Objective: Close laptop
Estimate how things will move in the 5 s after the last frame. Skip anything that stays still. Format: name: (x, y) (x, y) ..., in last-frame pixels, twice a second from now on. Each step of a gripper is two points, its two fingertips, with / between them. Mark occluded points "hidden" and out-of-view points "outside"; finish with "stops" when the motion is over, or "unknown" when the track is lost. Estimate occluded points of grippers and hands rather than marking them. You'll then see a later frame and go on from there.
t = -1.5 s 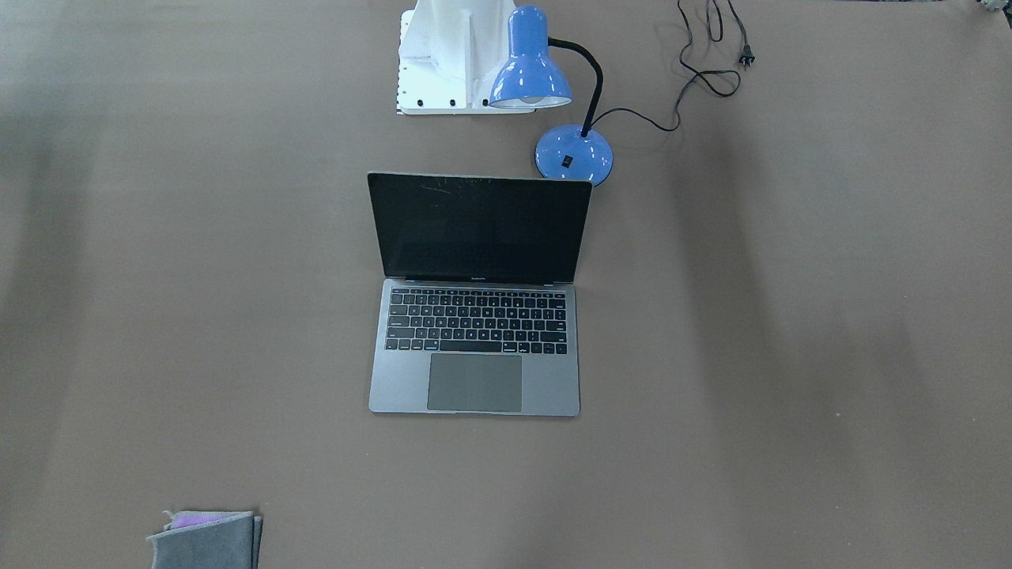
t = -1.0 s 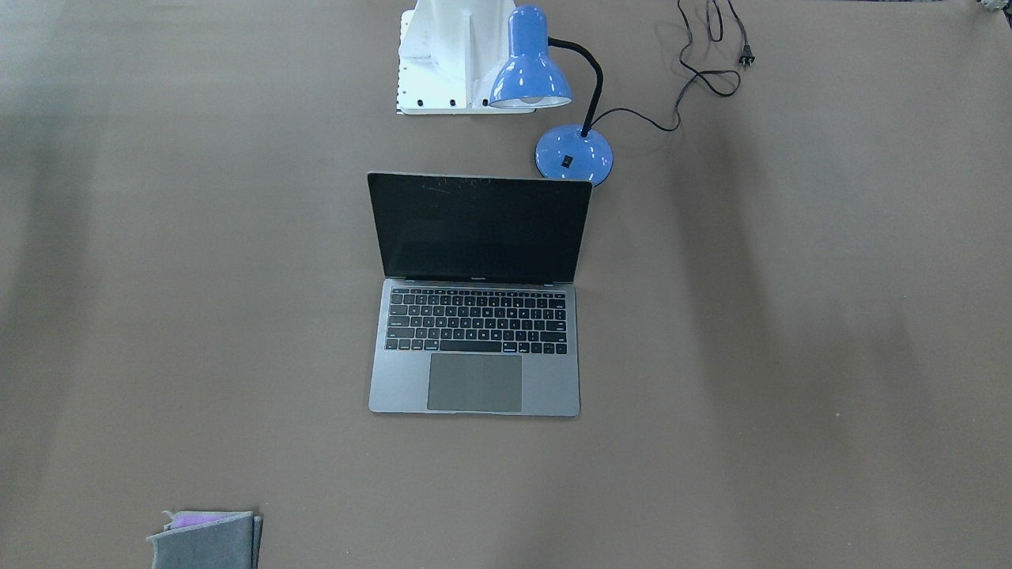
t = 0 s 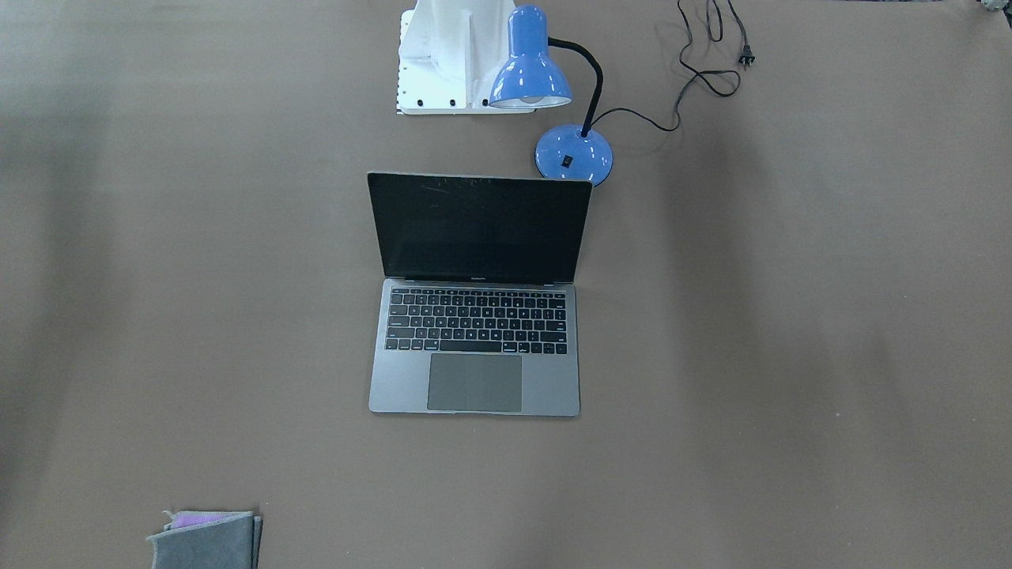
left gripper: outside outside outside outside outside outside (291, 156)/(297, 150) (335, 143)/(341, 137) (362, 136)/(368, 130) (384, 138)/(391, 133) (386, 152)/(393, 147)
right gripper: outside outside outside (996, 220)/(1001, 228) (933, 212)/(937, 219) (833, 199)/(836, 206) (732, 186)/(736, 194) (656, 187)/(659, 194) (603, 185)/(606, 192) (574, 177)/(577, 183) (567, 173)/(571, 178)

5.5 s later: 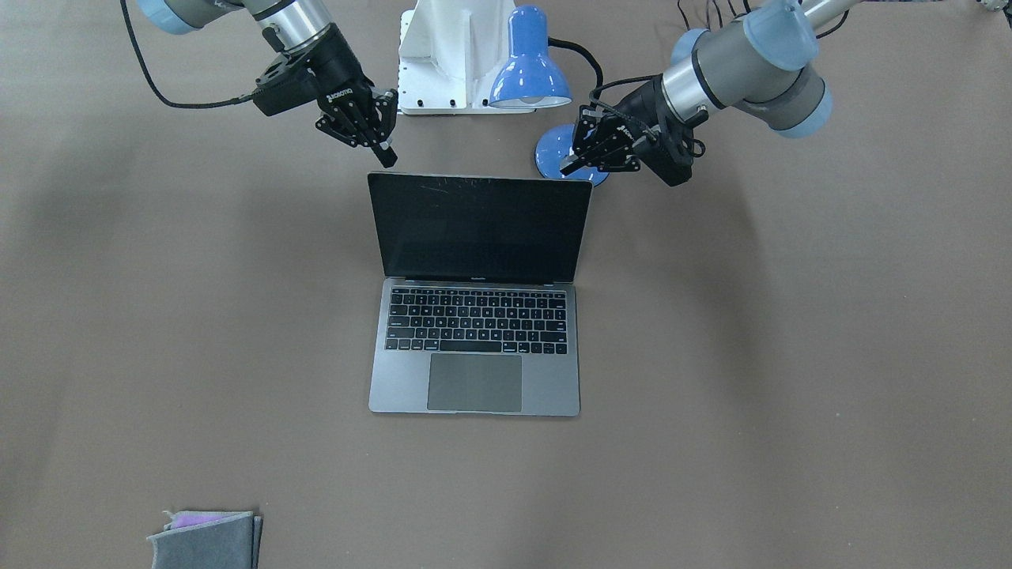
silver laptop: (478, 294) (478, 300) (478, 305) (477, 318) (476, 334) (476, 346) stops
left gripper: (387, 166)/(395, 161) (385, 179)/(393, 175) (382, 193)/(391, 189) (380, 227)/(389, 223) (379, 267)/(387, 263) (379, 303)/(387, 299) (384, 325)/(392, 320) (390, 349)/(398, 344) (394, 362)/(402, 358) (396, 371)/(404, 368) (397, 376)/(405, 373)
right gripper: (560, 169)/(564, 174) (565, 183)/(569, 189) (570, 197)/(574, 203) (569, 224)/(574, 230) (568, 255)/(572, 261) (567, 287)/(571, 293) (568, 322)/(573, 328) (570, 353)/(576, 359) (570, 365)/(576, 371) (568, 369)/(575, 374) (626, 349)/(632, 354)

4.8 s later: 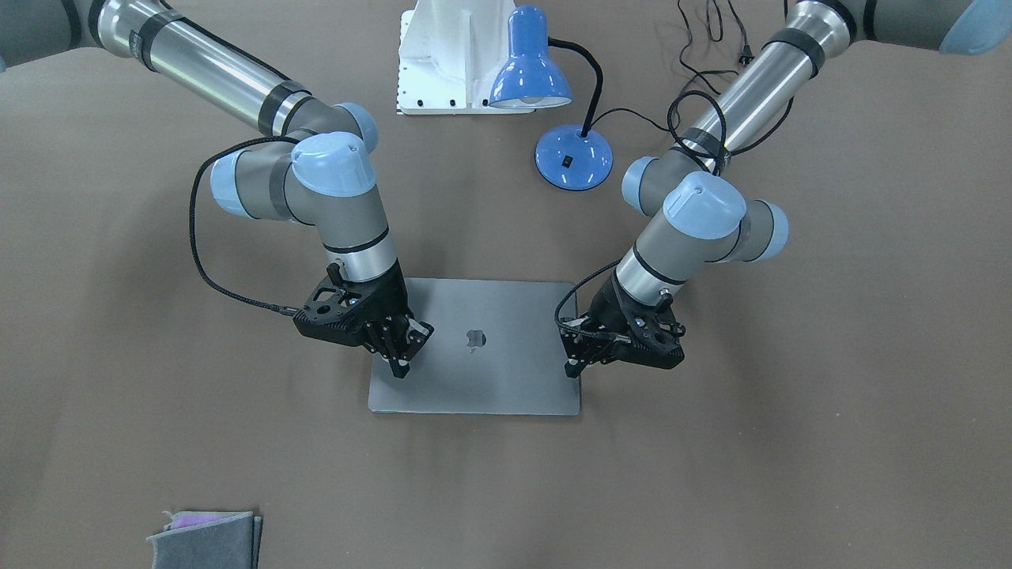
right gripper: (568, 371)/(574, 376) (695, 322)/(700, 328) (822, 273)/(826, 280) (925, 234)/(928, 242) outside outside outside outside outside outside outside

